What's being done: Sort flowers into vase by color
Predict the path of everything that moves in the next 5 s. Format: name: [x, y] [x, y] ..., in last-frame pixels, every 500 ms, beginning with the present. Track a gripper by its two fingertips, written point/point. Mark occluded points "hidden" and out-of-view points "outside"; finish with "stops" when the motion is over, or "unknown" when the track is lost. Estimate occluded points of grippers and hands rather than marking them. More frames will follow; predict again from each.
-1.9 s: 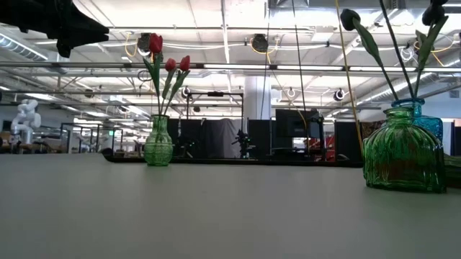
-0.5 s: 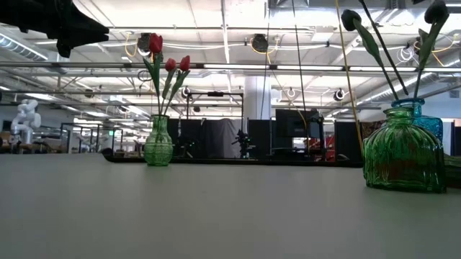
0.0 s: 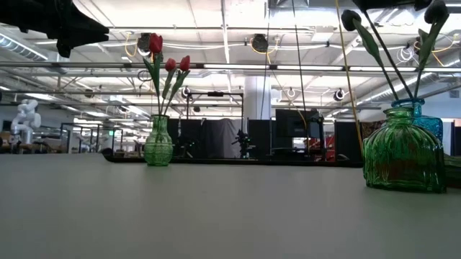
dark tulip with green leaves: [373, 27] [373, 27] [377, 37] stops
robot's right gripper: [362, 7]/[362, 7] [362, 9]/[362, 9] [361, 6]/[363, 10] outside outside outside outside outside outside outside outside

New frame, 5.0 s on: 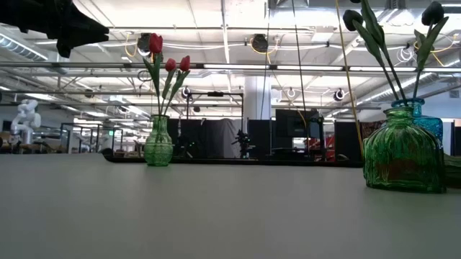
robot's left gripper: [108, 39]/[108, 32] [108, 39]/[108, 32] [109, 39]/[108, 32] [109, 39]/[108, 32] [108, 39]/[108, 32] [109, 39]/[108, 32] [108, 39]/[108, 32] [108, 39]/[108, 32] [109, 39]/[108, 32] [109, 38]/[108, 31] [103, 22]/[98, 11]

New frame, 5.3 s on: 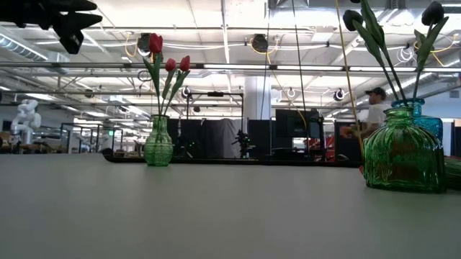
red flower bunch: hidden hidden hidden hidden hidden hidden hidden [437, 8] [411, 17] [407, 30] [407, 30]
robot's left gripper: [101, 19]/[95, 7] outside [163, 6]/outside outside outside outside outside outside outside outside [287, 14]/outside
robot's right gripper: outside outside outside outside outside outside outside outside [406, 15]/[406, 15] [374, 10]/[374, 10] [371, 11]/[371, 11]

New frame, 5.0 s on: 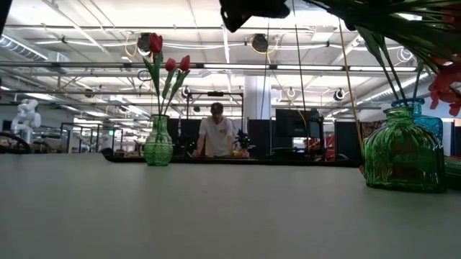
red flower bunch: [407, 30] [407, 31] [407, 30] [410, 30] [414, 30] [416, 30] hidden hidden hidden hidden hidden
robot's left gripper: [287, 14]/outside [280, 24]/[280, 10] [280, 17]/[280, 17] [277, 8]/[277, 7] [277, 20]/[277, 20] outside outside outside outside outside outside
robot's right gripper: [371, 11]/[371, 11] [371, 11]/[371, 11] [371, 11]/[371, 11] [376, 1]/[368, 11] outside outside outside outside outside outside outside

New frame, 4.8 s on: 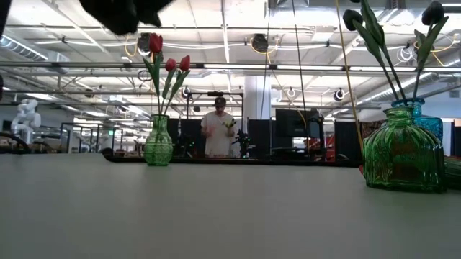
red flower bunch: hidden hidden hidden hidden hidden hidden hidden hidden hidden [398, 22] [430, 28]

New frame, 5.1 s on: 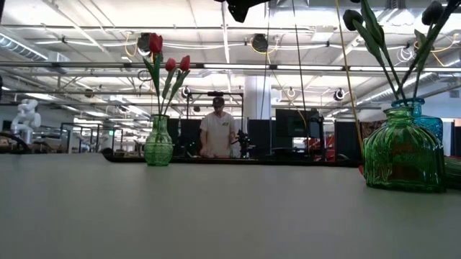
red flower bunch: [438, 30] [426, 30] [410, 31] [407, 33] [393, 42] [402, 40] [410, 39] [416, 37] [423, 38] [428, 46] [393, 41]
squat green glass vase: [403, 155] [403, 155] [403, 155] [403, 155] [403, 155] [417, 154] [426, 154] stops
robot's left gripper: outside outside outside outside outside outside outside [297, 4]/outside stops
robot's right gripper: outside outside [408, 5]/[407, 5] outside [388, 21]/[388, 21] [396, 17]/[395, 18] [404, 13]/[403, 14] [405, 6]/[404, 6] [414, 9]/[414, 10] [414, 20]/[410, 25] [426, 20]/[406, 41]

